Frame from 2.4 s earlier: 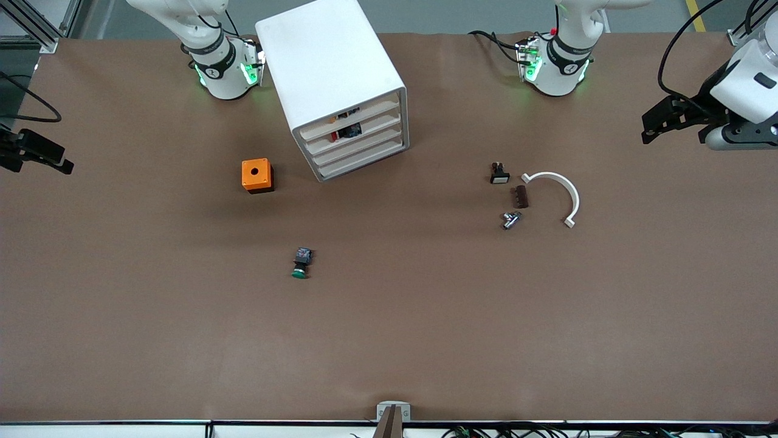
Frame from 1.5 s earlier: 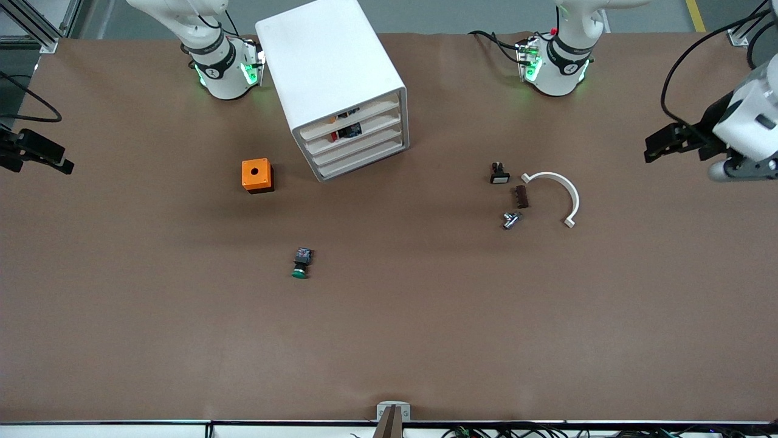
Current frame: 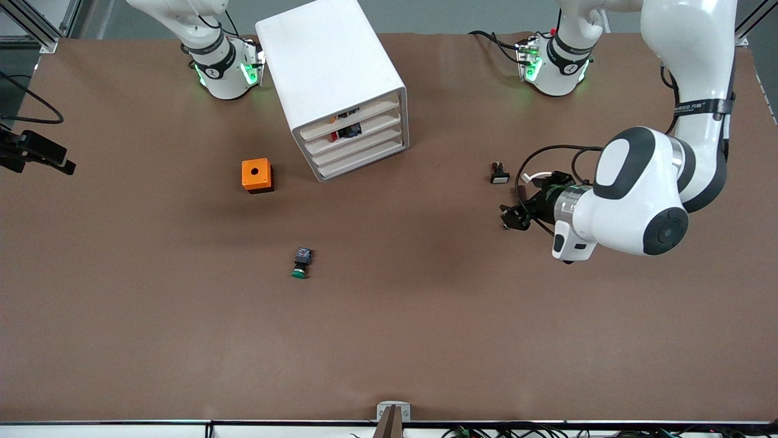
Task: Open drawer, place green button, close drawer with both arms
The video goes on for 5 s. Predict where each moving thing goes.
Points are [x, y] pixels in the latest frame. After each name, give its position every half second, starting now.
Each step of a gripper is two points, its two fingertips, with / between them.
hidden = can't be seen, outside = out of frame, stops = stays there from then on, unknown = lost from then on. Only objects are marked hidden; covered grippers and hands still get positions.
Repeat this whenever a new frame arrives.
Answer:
white cabinet drawer: [350, 131] [350, 131] [350, 131] [350, 131] [350, 131] [350, 131] [350, 131] [351, 133] [357, 148] [366, 165] [366, 165]
robot's left gripper: [503, 208]/[532, 183] [453, 201]/[473, 170] [414, 183]/[421, 152] [389, 175]/[388, 150] [375, 166]/[368, 144] [367, 160]/[360, 142] [362, 151]/[360, 143] [361, 147]/[360, 144] [372, 177]/[371, 174] [382, 199]/[380, 191] [409, 213]/[407, 185]
robot's right gripper: [25, 168]/[72, 170] [24, 168]/[71, 170] [27, 168]/[74, 170] [30, 169]/[76, 171] [67, 178]/[108, 187] [124, 185]/[159, 201] [172, 210]/[204, 228] [237, 240]/[270, 251] [271, 258]/[302, 266] [282, 262]/[313, 267] [285, 259]/[315, 264]

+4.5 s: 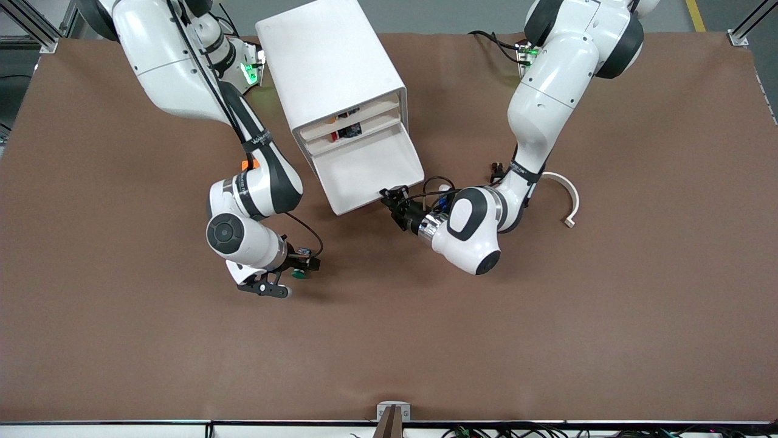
green push button: [301, 263] [301, 263] [301, 263] [299, 265] [312, 248] [331, 224] [350, 199] [362, 187] stops
robot's left gripper: [382, 198]/[380, 191] [409, 213]/[406, 185] [452, 221]/[452, 186] [480, 225]/[489, 185] [500, 215]/[525, 181] [497, 206]/[530, 180] [505, 206]/[545, 189] [503, 208]/[546, 199] [525, 208]/[568, 201] [536, 210]/[580, 204] [520, 212]/[562, 210]
robot's right gripper: [282, 262]/[313, 267] [285, 259]/[315, 264] [289, 258]/[312, 262] [294, 256]/[306, 260] [289, 241]/[301, 248] [316, 209]/[326, 221] [352, 185]/[357, 199] [369, 177]/[373, 190] [368, 173]/[375, 194] [352, 186]/[361, 218] [289, 227]/[305, 258]

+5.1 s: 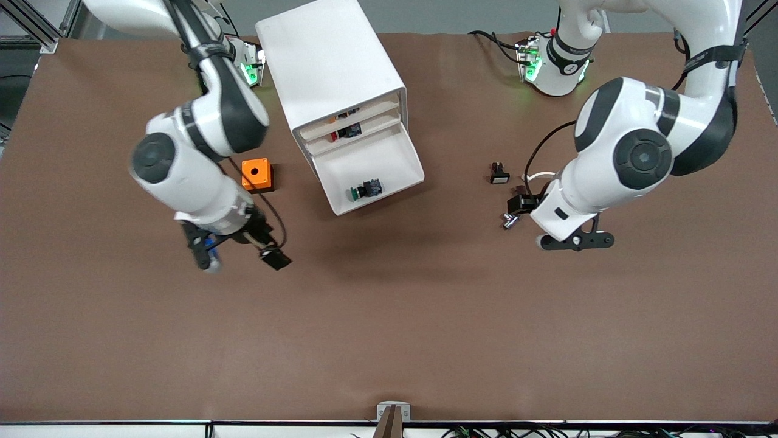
green push button: [366, 190] [366, 190] [366, 190] [366, 190] [366, 190] [361, 178] [354, 164] [349, 153] [346, 147] stops
white cabinet drawer: [366, 165] [366, 165] [366, 165] [366, 165] [366, 165] [361, 155] [355, 142] [351, 134] stops
robot's left gripper: [515, 211]/[556, 210] [483, 208]/[522, 211] [446, 212]/[483, 216] [404, 210]/[439, 210] [389, 217]/[422, 215] [380, 217]/[410, 210] [366, 192]/[396, 185] [352, 162]/[381, 156] [349, 159]/[379, 151] [367, 202]/[398, 188] [459, 216]/[492, 195]
robot's right gripper: [269, 232]/[286, 262] [154, 229]/[182, 248] [78, 201]/[124, 204] [62, 180]/[112, 181] [56, 178]/[105, 179] [55, 178]/[104, 178] [56, 177]/[105, 178] [51, 175]/[100, 176] stops

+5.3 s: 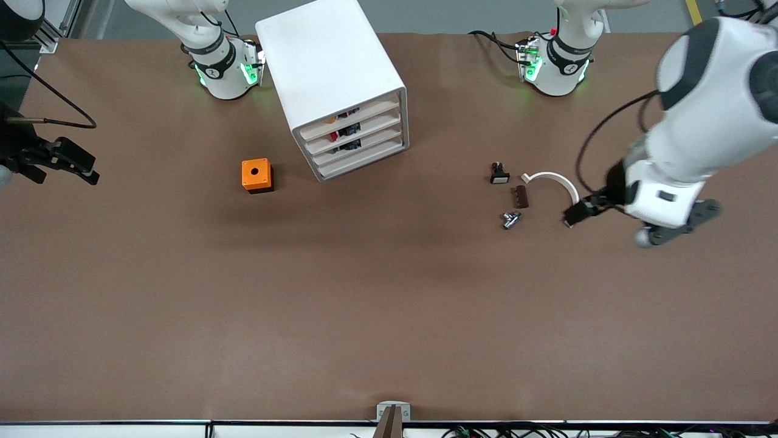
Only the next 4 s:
robot's left gripper: [565, 222]/[603, 203] [641, 207]/[689, 194] [681, 175]/[737, 169] [677, 144]/[732, 140] [667, 124]/[720, 122] [664, 126]/[717, 124] [663, 125]/[716, 123] [655, 124]/[708, 123] [641, 126]/[693, 125]
robot's right gripper: [46, 180]/[95, 181] [46, 177]/[96, 179] [46, 177]/[95, 178] [44, 177]/[93, 178] [42, 176]/[91, 178] [38, 176]/[86, 179] [34, 176]/[79, 179] stops

